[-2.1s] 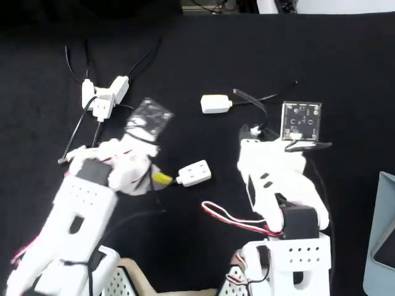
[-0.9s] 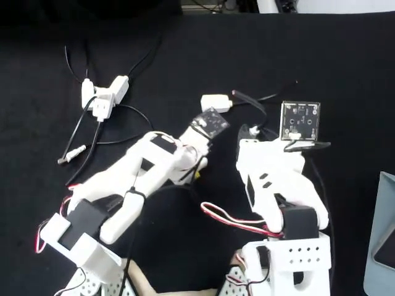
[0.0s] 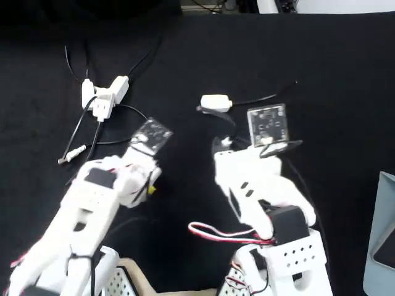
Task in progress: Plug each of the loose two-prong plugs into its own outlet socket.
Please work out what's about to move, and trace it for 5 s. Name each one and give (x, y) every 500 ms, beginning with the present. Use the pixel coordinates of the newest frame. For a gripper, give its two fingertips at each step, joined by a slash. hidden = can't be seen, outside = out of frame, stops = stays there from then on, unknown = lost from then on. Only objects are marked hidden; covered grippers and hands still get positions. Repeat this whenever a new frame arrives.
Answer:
white two-prong plug with black cord: (226, 144) (206, 155) (180, 162) (162, 168) (158, 170) (163, 169) (165, 169) (159, 169) (153, 169) (146, 168) (146, 169)
left gripper: (148, 185)/(155, 190) (123, 187)/(142, 198) (102, 192)/(125, 200) (92, 191)/(117, 198) (86, 185)/(112, 189) (82, 174)/(110, 176) (88, 189)/(114, 194) (88, 188)/(114, 193) (85, 182)/(113, 184) (81, 176)/(112, 175) (81, 176)/(112, 175)
right gripper: (217, 138)/(228, 140) (196, 152)/(208, 152) (171, 163)/(182, 158) (154, 170)/(164, 164) (150, 171)/(160, 166) (155, 169)/(166, 164) (157, 170)/(167, 165) (151, 170)/(162, 165) (144, 169)/(155, 164) (138, 168)/(148, 164) (138, 169)/(149, 165)

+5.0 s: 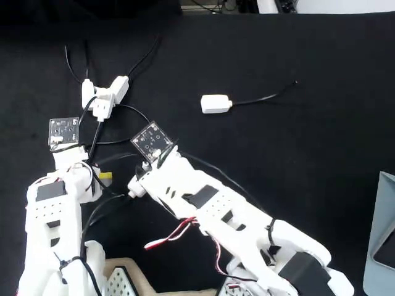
left gripper: (81, 176)/(112, 175) (81, 176)/(112, 175) (81, 176)/(112, 175) (81, 176)/(112, 175) (81, 176)/(112, 175) (81, 176)/(112, 175) (95, 175)/(125, 178) (111, 175)/(140, 182) (128, 175)/(156, 186) (121, 153)/(145, 163) (108, 126)/(129, 132)
right gripper: (138, 169)/(149, 165) (139, 166)/(151, 163) (140, 168)/(151, 165) (141, 171)/(151, 167) (141, 174)/(151, 169) (141, 175)/(151, 169) (154, 164)/(164, 160) (169, 149)/(180, 147) (184, 134)/(197, 134) (196, 127)/(209, 129) (207, 123)/(220, 126)

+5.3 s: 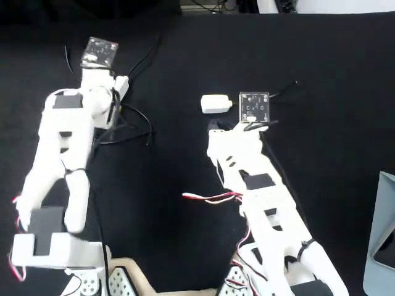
left gripper: (100, 109)/(118, 114) (85, 109)/(116, 114) (69, 109)/(113, 113) (72, 134)/(111, 133) (74, 158)/(108, 153) (66, 171)/(98, 161) (52, 176)/(82, 162) (37, 181)/(66, 162) (31, 183)/(59, 162) stops
right gripper: (214, 121)/(227, 124) (214, 120)/(228, 123) (215, 118)/(228, 122) (231, 118)/(247, 122) (248, 117)/(265, 121) (232, 118)/(250, 121) (194, 119)/(214, 121) (156, 120)/(177, 121) (141, 126)/(161, 126) (140, 133)/(159, 135) (141, 135)/(160, 139)

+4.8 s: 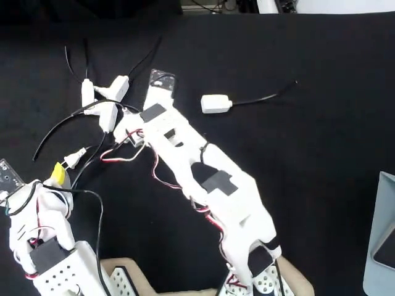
right gripper: (139, 138)/(158, 141) (142, 132)/(160, 138) (138, 130)/(154, 135) (139, 129)/(149, 133) (136, 116)/(151, 120) (134, 121)/(153, 122) (134, 127)/(153, 128) (134, 132)/(153, 134) (138, 131)/(156, 136) (140, 131)/(155, 135) (141, 132)/(150, 135)

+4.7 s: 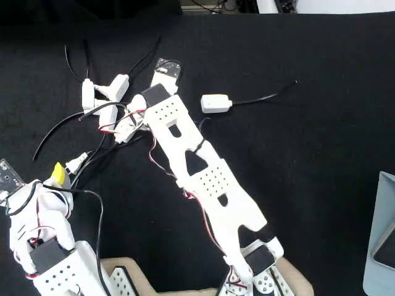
white two-prong plug with black cord: (76, 163) (76, 163) (75, 168) (73, 176) (100, 169) (145, 163) (188, 163) (191, 162) (193, 152) hidden hidden
right gripper: (141, 130)/(154, 135) (140, 133)/(147, 135) (137, 135)/(143, 136) (128, 130)/(134, 131) (133, 118)/(140, 118) (162, 114)/(169, 113) (201, 118)/(208, 117) (196, 121)/(203, 120) (181, 128)/(188, 125) (188, 154)/(194, 150) (188, 145)/(194, 141)

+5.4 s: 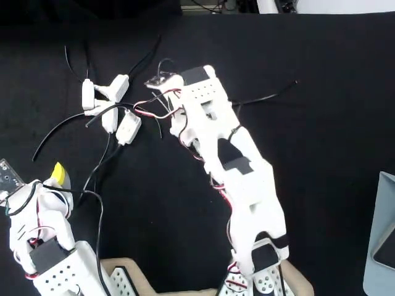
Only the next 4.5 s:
white two-prong plug with black cord: (199, 147) (197, 152) (192, 150) (183, 156) (178, 161) (178, 161) (178, 161) (177, 161) (206, 150) (254, 129)
left gripper: (31, 183)/(58, 162) (31, 183)/(58, 162) (31, 183)/(58, 162) (31, 183)/(58, 162) (33, 181)/(61, 161) (34, 181)/(63, 161) (34, 181)/(63, 161) (34, 181)/(63, 161) (43, 167)/(74, 152) (58, 145)/(93, 137)
right gripper: (188, 138)/(194, 133) (188, 144)/(197, 136) (181, 144)/(193, 134) (176, 147)/(191, 136) (173, 154)/(188, 142) (171, 161)/(186, 149) (172, 164)/(184, 155) (172, 164)/(181, 157) (201, 154)/(210, 149) (248, 135)/(258, 136)

